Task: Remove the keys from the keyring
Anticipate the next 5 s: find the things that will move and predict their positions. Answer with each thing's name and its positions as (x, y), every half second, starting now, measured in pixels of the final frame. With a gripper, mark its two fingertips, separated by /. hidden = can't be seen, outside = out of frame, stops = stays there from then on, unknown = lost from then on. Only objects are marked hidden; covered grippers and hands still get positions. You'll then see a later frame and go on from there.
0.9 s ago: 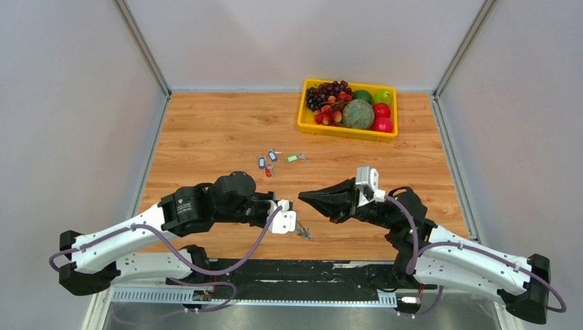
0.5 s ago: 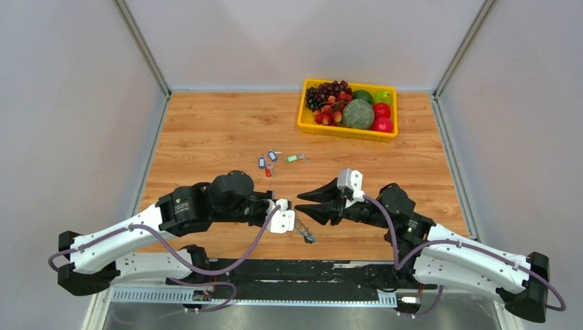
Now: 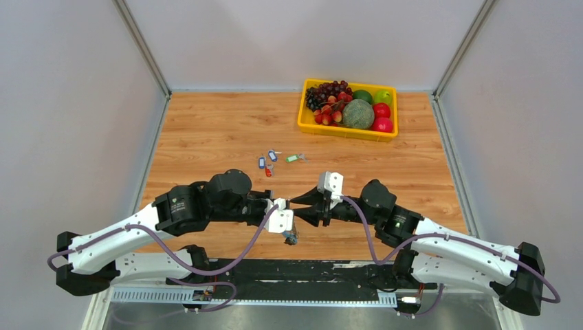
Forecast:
large grey keyring with blue grip: (290, 222) (288, 222) (287, 221) (296, 222) (299, 223) (306, 220) (310, 218) (306, 222) stops
robot's left gripper: (284, 208)/(284, 208) (283, 209)/(283, 209) (282, 208)/(282, 208) (289, 204)/(289, 204) (293, 208)/(293, 208) (299, 209)/(299, 209) (298, 210)/(298, 210) (291, 203)/(291, 203) (277, 166)/(277, 166) (280, 132)/(297, 138) (265, 134)/(289, 137)
robot's right gripper: (288, 210)/(290, 201) (286, 214)/(287, 207) (286, 211)/(286, 211) (299, 203)/(299, 203) (296, 200)/(296, 200) (297, 192)/(297, 192) (310, 186)/(310, 186) (321, 195)/(327, 188) (333, 193)/(347, 186) (332, 195)/(355, 185) (349, 180)/(374, 176)

